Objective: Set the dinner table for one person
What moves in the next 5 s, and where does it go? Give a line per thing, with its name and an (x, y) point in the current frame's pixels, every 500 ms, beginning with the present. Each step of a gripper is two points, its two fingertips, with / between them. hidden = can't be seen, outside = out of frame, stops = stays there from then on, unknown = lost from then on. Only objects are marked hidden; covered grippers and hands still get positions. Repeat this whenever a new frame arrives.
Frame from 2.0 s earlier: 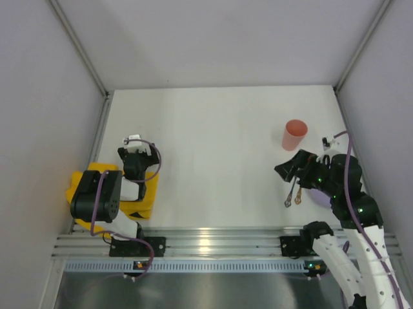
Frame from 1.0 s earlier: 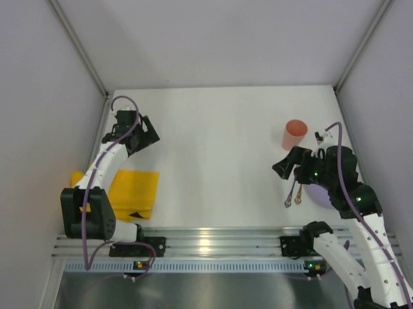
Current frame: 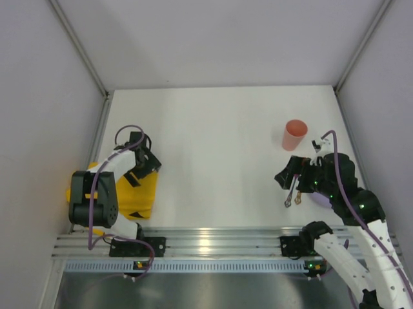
yellow placemat: (114, 195) (116, 192) (179, 168) (197, 161) (197, 161) (197, 161) (197, 161) (198, 159) (208, 150) stops
robot's left gripper: (140, 184)/(156, 171) (152, 174)/(152, 174) (225, 161)/(240, 165) (201, 137)/(224, 136) (146, 171)/(165, 160) (146, 176)/(160, 167) (156, 164)/(161, 161) (163, 156)/(163, 156) (154, 154)/(154, 154) (141, 146)/(159, 143) (165, 160)/(179, 157)
robot's right gripper: (276, 176)/(298, 177) (276, 176)/(298, 178) (277, 176)/(300, 178) (268, 155)/(290, 157) (224, 116)/(241, 120) (203, 123)/(219, 128) (195, 130)/(209, 135) (202, 140)/(202, 140) (248, 122)/(248, 122) (253, 127)/(269, 130) (242, 123)/(262, 126)

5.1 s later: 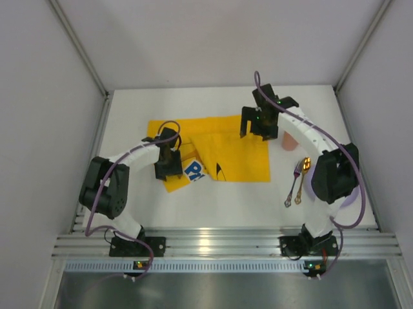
pink cup: (294, 135) (294, 135) (294, 135) (294, 135) (294, 135) (294, 135) (294, 135) (294, 135) (294, 135) (295, 133) (273, 119)
robot's left gripper: (166, 179)/(179, 177) (173, 181)/(173, 181) (162, 187)/(162, 187) (138, 174)/(161, 171) (159, 149)/(180, 146) (172, 140)/(191, 138) (174, 137)/(193, 134) (175, 133)/(194, 130) (167, 127)/(187, 121) (166, 140)/(186, 135) (166, 143)/(187, 139)
robot's right gripper: (243, 137)/(263, 139) (250, 165)/(270, 167) (251, 167)/(271, 170) (255, 162)/(274, 165) (241, 163)/(241, 163) (244, 172)/(244, 172) (252, 177)/(252, 177) (242, 140)/(253, 142) (296, 109)/(317, 120) (304, 129)/(313, 135) (279, 114)/(280, 114)

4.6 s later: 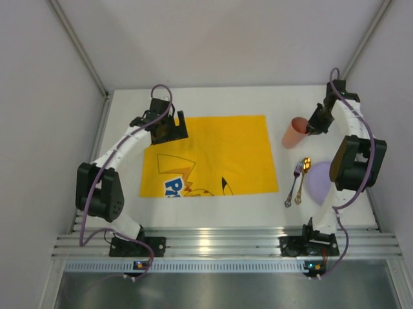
pink cup: (296, 133) (267, 116) (253, 118) stops
purple metal fork: (293, 184) (293, 184) (293, 184) (293, 184) (293, 184) (293, 184) (293, 184) (293, 184) (292, 182) (290, 180) (271, 176)
robot's left gripper: (166, 141)/(186, 136) (167, 144)/(187, 139) (165, 147)/(186, 142) (166, 150)/(187, 146) (199, 147)/(219, 147) (255, 171)/(273, 182) (275, 184)/(291, 195) (290, 179)/(303, 188) (294, 178)/(295, 179) (294, 178)/(294, 178) (281, 174)/(281, 174)
robot's right gripper: (306, 133)/(308, 134) (271, 108)/(271, 108) (263, 119)/(264, 119) (252, 117)/(272, 120) (304, 130)/(326, 142) (297, 170)/(314, 188) (315, 136)/(336, 153) (314, 146)/(338, 161) (312, 148)/(337, 160) (310, 150)/(335, 162) (314, 136)/(340, 149)

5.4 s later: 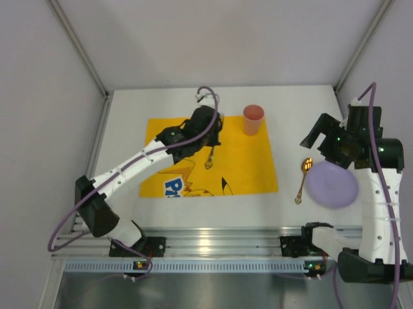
purple metal fork: (214, 143) (172, 150) (167, 153) (166, 154) (167, 157) (168, 160) stops
gold spoon: (303, 180) (303, 180) (303, 180) (303, 179) (302, 166) (280, 146) (240, 148) (233, 150) stops
robot's left gripper: (218, 135)/(218, 135) (167, 147)/(167, 147) (169, 149)/(169, 149) (167, 147)/(167, 147) (164, 152)/(168, 151) (159, 152)/(170, 150) (152, 146)/(172, 142) (145, 159)/(166, 154) (145, 163)/(166, 158) (148, 161)/(169, 156) (152, 166)/(171, 161)
robot's right gripper: (303, 143)/(326, 157) (289, 174)/(304, 183) (295, 182)/(306, 187) (302, 182)/(303, 182) (304, 173)/(305, 173) (277, 139)/(277, 139) (240, 149)/(240, 149) (238, 152)/(238, 152) (226, 149)/(241, 148) (286, 135)/(305, 142) (312, 178)/(319, 182)

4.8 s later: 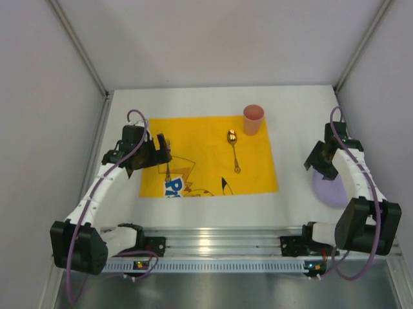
lavender plate: (338, 185) (339, 185) (334, 190) (277, 137) (234, 132) (214, 152) (208, 154) (203, 155) stops
robot's left gripper: (151, 163)/(171, 158) (151, 167)/(170, 162) (150, 167)/(170, 162) (151, 164)/(170, 159) (138, 166)/(159, 158) (133, 174)/(154, 164) (132, 176)/(153, 167) (131, 175)/(154, 167) (136, 170)/(157, 163) (136, 160)/(158, 154) (131, 159)/(152, 155)
robot's right gripper: (310, 170)/(324, 177) (310, 182)/(315, 185) (313, 174)/(314, 174) (280, 89)/(281, 89) (198, 131)/(198, 131) (193, 151)/(193, 151) (185, 158)/(185, 158) (171, 161)/(184, 159) (182, 137)/(204, 130) (252, 182)/(271, 181) (258, 177)/(278, 179)

